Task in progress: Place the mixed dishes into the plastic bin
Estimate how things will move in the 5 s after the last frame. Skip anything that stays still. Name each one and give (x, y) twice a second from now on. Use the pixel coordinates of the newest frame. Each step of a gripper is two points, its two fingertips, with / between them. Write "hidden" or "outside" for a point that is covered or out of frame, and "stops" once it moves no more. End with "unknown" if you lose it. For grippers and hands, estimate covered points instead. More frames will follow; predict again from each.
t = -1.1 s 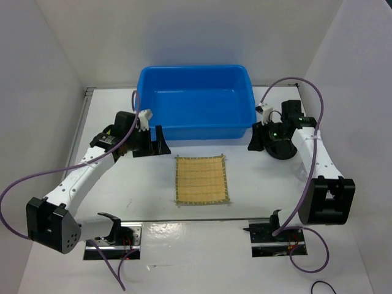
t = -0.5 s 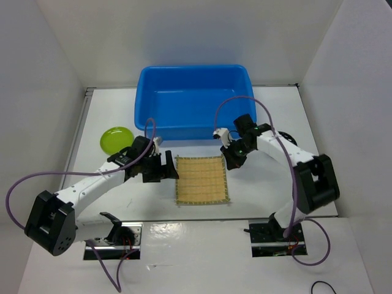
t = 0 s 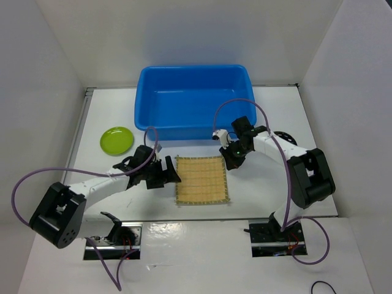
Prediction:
woven bamboo mat: (202, 179) (200, 179) (197, 179) (199, 176) (196, 156) (205, 86) (209, 96) (217, 107) (216, 113) stops
robot's left gripper: (164, 185)/(180, 180) (170, 182)/(185, 177) (178, 179)/(190, 174) (191, 175)/(191, 174) (185, 150)/(186, 150) (195, 86)/(195, 86) (201, 95)/(201, 95) (207, 110)/(211, 108) (186, 108)/(201, 101) (142, 105)/(163, 101) (90, 146)/(105, 132)
robot's right gripper: (227, 169)/(227, 169) (224, 176)/(224, 176) (222, 177)/(222, 177) (224, 177)/(224, 177) (253, 148)/(253, 148) (271, 142)/(271, 142) (272, 140)/(272, 140) stops

